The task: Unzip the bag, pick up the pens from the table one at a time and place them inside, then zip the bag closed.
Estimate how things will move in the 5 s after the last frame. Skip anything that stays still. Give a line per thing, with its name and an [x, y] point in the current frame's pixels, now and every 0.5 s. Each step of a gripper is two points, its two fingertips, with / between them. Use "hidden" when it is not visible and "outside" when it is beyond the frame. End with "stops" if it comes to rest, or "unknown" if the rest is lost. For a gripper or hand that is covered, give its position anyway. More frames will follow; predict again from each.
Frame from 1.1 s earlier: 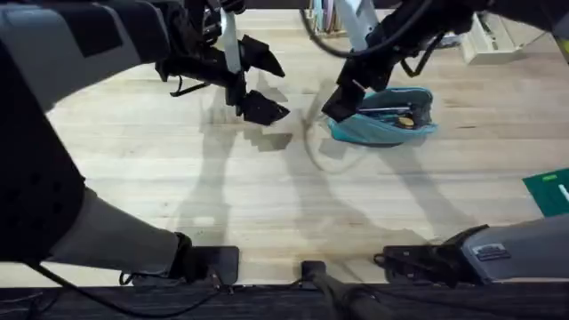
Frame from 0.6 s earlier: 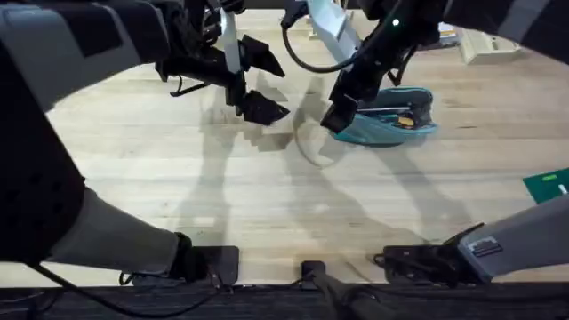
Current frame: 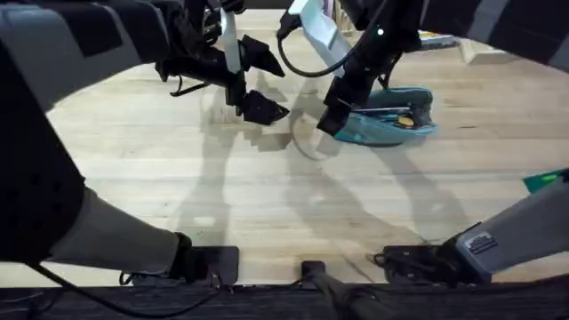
robot's left gripper: [285, 75]/[291, 107] [285, 75]/[291, 107] [285, 75]/[291, 107] [285, 75]/[291, 107] [285, 75]/[291, 107] [289, 73]/[295, 106] [316, 90]/[318, 120] [338, 88]/[341, 117] [337, 90]/[344, 113] [340, 99]/[341, 104] [341, 102]/[341, 102]
robot's right gripper: [323, 126]/[337, 95] [324, 126]/[335, 102] [329, 112]/[329, 112] [329, 112]/[329, 112] [331, 93]/[331, 93] [331, 90]/[331, 90] [330, 89]/[330, 88] [330, 89]/[330, 89] [330, 88]/[330, 88] [330, 88]/[330, 88] [335, 86]/[335, 86]

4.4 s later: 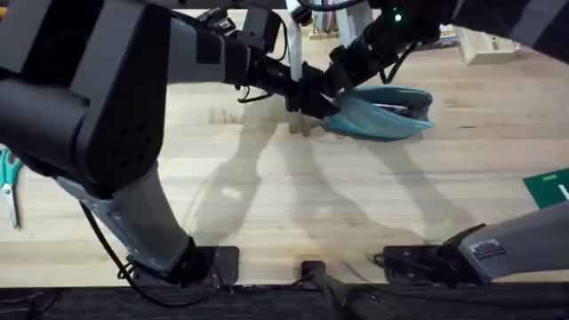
robot's left gripper: [338, 96]/[342, 106] [341, 102]/[341, 102] [341, 100]/[341, 100] [342, 101]/[342, 101] [344, 103]/[344, 103] [343, 108]/[343, 108] [342, 109]/[342, 109] [340, 108]/[340, 108] [340, 108]/[340, 108] [335, 95]/[344, 120] [334, 95]/[344, 120]
robot's right gripper: [330, 88]/[330, 88] [332, 87]/[332, 87] [355, 73]/[355, 73] [378, 75]/[378, 75] [424, 72]/[424, 72] [451, 91]/[451, 91] [445, 95]/[452, 96] [423, 76]/[466, 71] [420, 97]/[470, 78] [434, 96]/[491, 72] [420, 103]/[473, 73]

